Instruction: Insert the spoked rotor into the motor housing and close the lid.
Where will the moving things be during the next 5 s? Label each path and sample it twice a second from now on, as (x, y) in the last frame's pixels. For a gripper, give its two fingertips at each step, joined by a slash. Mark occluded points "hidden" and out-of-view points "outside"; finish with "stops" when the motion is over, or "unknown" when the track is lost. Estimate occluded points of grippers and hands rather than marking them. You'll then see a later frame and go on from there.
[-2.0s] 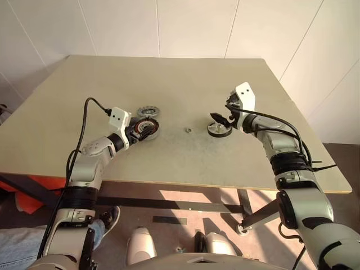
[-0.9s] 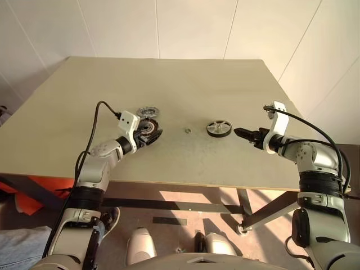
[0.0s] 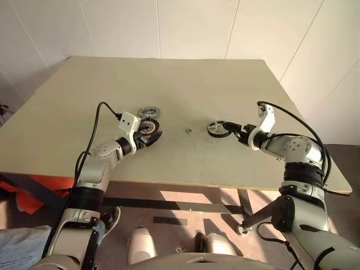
spoked rotor: (219, 129) (212, 125) (212, 122) (213, 115) (218, 113) (222, 114) (222, 114) (222, 114) (222, 114) (222, 114) hidden
left gripper: (149, 124)/(163, 131) (148, 124)/(162, 131) (147, 124)/(161, 131) (149, 125)/(162, 132) (149, 125)/(162, 133) (149, 125)/(162, 133) (149, 126)/(162, 133) (147, 125)/(161, 133) (145, 123)/(159, 131) (143, 118)/(157, 126) (141, 113)/(139, 122)
right gripper: (222, 124)/(224, 128) (215, 122)/(217, 126) (215, 117)/(218, 120) (218, 111)/(220, 115) (225, 106)/(226, 110) (218, 107)/(219, 110) (185, 124)/(188, 125) (184, 131)/(188, 130) (186, 132)/(188, 130) (188, 132)/(191, 129) (201, 120)/(204, 118)

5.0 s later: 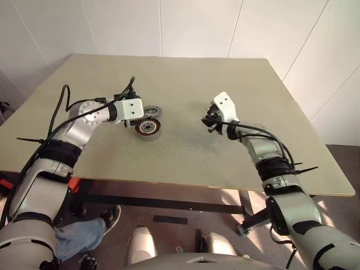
spoked rotor: hidden (222, 114) (222, 114) (222, 114) (225, 115) (226, 115) (226, 115) (229, 116) (231, 117) (235, 117) (235, 117)
round motor housing: (147, 128) (147, 128) (147, 128) (148, 128) (151, 128) (151, 128) (151, 128) (153, 128) (157, 125) (178, 123) (198, 131)
gray motor lid: (148, 112) (148, 112) (148, 112) (150, 112) (153, 111) (154, 111) (154, 111) (156, 111) (159, 111) (179, 109) (201, 115)
left gripper: (141, 113)/(139, 122) (147, 115)/(145, 135) (147, 116)/(144, 136) (147, 113)/(143, 132) (149, 116)/(144, 136) (155, 119)/(147, 138) (157, 119)/(148, 138) (159, 119)/(150, 137) (164, 117)/(155, 135) (185, 115)/(176, 133) (206, 123)/(196, 141)
right gripper: (201, 120)/(204, 118) (216, 97)/(218, 96) (218, 97)/(220, 96) (218, 98)/(220, 96) (216, 98)/(219, 96) (215, 98)/(218, 96) (220, 95)/(222, 93) (221, 94)/(223, 93) (224, 93)/(227, 91) (228, 95)/(230, 94) (233, 94)/(235, 92)

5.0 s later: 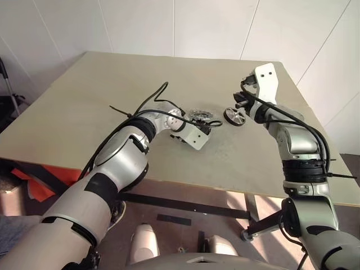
spoked rotor: (235, 117) (235, 117) hidden (228, 116) (222, 114) stops
round motor housing: (198, 131) (197, 134) (195, 134) (190, 134) (186, 133) stops
gray motor lid: (201, 115) (202, 117) (201, 117) (196, 116) (191, 116) stops
left gripper: (206, 123)/(196, 141) (201, 120)/(193, 140) (174, 121)/(173, 140) (153, 127)/(159, 141) (145, 129)/(157, 138) (143, 131)/(155, 141) (142, 132)/(154, 141) (143, 132)/(155, 141) (143, 133)/(155, 143) (146, 136)/(157, 145) (147, 137)/(158, 147)
right gripper: (233, 94)/(235, 92) (232, 95)/(234, 93) (209, 114)/(211, 112) (194, 127)/(197, 125) (184, 131)/(186, 129) (181, 131)/(183, 129) (181, 132)/(183, 129) (183, 129)/(186, 126) (180, 132)/(183, 129) (184, 121)/(187, 119) (203, 118)/(205, 120)

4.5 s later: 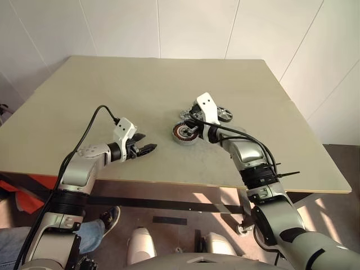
spoked rotor: (222, 114) (222, 114) (222, 114) (220, 114) (218, 113) (213, 110) (191, 116) (186, 125) (187, 129) stops
left gripper: (146, 136)/(157, 145) (147, 137)/(158, 147) (148, 139)/(159, 149) (148, 140)/(159, 150) (147, 140)/(158, 150) (146, 141)/(157, 151) stops
right gripper: (184, 121)/(187, 119) (203, 118)/(205, 120) (221, 115)/(223, 120) (227, 115)/(229, 120) (225, 116)/(227, 120) (221, 114)/(223, 118) (201, 118)/(203, 121) (196, 126)/(198, 129) (197, 127)/(201, 132) (196, 118)/(201, 125) (194, 115)/(196, 118)

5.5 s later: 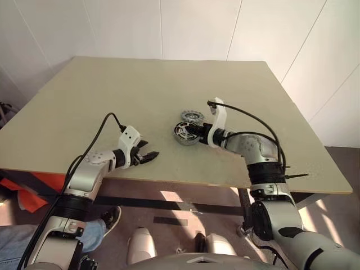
spoked rotor: (186, 131) (186, 131) (186, 131) (185, 131) (184, 131) (184, 128) (188, 122) (186, 119) (176, 125) (168, 131) (170, 131)
round motor housing: (186, 133) (186, 133) (186, 133) (185, 133) (184, 133) (184, 130) (187, 124) (184, 121) (175, 127) (168, 133) (170, 133)
gray motor lid: (191, 116) (191, 116) (191, 116) (191, 116) (189, 116) (187, 115) hidden hidden hidden (193, 134) (197, 134)
left gripper: (148, 142)/(159, 152) (152, 141)/(163, 151) (153, 141)/(164, 151) (152, 143)/(163, 152) (151, 144)/(163, 153) (151, 144)/(164, 153) (152, 144)/(164, 152) (152, 144)/(164, 152) (151, 145)/(163, 154) (150, 146)/(163, 155) (153, 136)/(166, 145)
right gripper: (185, 128)/(187, 130) (191, 135)/(195, 122) (193, 151)/(195, 126) (192, 149)/(193, 124) (189, 146)/(190, 123) (187, 140)/(187, 120) (189, 134)/(187, 115) (185, 130)/(181, 113) (171, 131)/(172, 123) (160, 128)/(163, 127) (194, 103)/(197, 106)

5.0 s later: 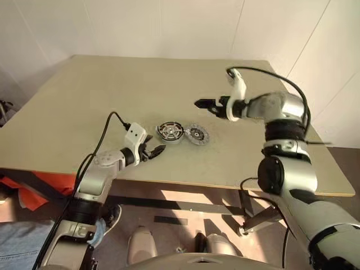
gray motor lid: (197, 134) (196, 134) (195, 135) (194, 135) (189, 132) (175, 124) (168, 120) stops
left gripper: (153, 136)/(166, 145) (156, 132)/(168, 142) (153, 132)/(165, 143) (151, 133)/(162, 144) (149, 135)/(160, 145) (149, 135)/(161, 146) (149, 136)/(161, 147) (148, 138)/(160, 148) (147, 140)/(158, 149) stops
right gripper: (194, 103)/(197, 106) (208, 131)/(216, 146) (200, 131)/(209, 146) (192, 130)/(202, 146) (183, 125)/(192, 140) (168, 105)/(176, 119) (161, 103)/(173, 108) (162, 113)/(179, 106) (160, 118)/(175, 111) (161, 119)/(176, 113) (163, 120)/(177, 115)

